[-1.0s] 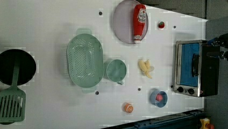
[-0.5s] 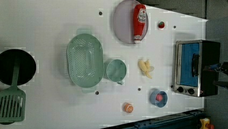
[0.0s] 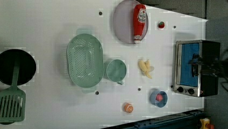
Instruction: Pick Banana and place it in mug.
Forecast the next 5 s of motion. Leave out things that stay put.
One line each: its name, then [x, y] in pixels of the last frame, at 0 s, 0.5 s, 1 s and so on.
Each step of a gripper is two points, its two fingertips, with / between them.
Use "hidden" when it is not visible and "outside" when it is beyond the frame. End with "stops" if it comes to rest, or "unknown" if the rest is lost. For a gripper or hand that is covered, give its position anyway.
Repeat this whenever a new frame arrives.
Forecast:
peeled toy banana: [146, 68] [146, 68] [146, 68] [145, 69] [146, 69] [157, 65] [187, 65] [184, 66] [152, 73] [121, 80] [117, 73]
black robot gripper: [188, 62]/[200, 72] [163, 67]/[175, 70] [147, 68]/[158, 67] [141, 71]/[151, 70] [143, 69]/[149, 69] [155, 66]/[160, 66] [185, 65]/[190, 66] [182, 65]/[187, 66] [150, 73]/[154, 73] [119, 80]/[123, 80] [115, 73]/[120, 73]

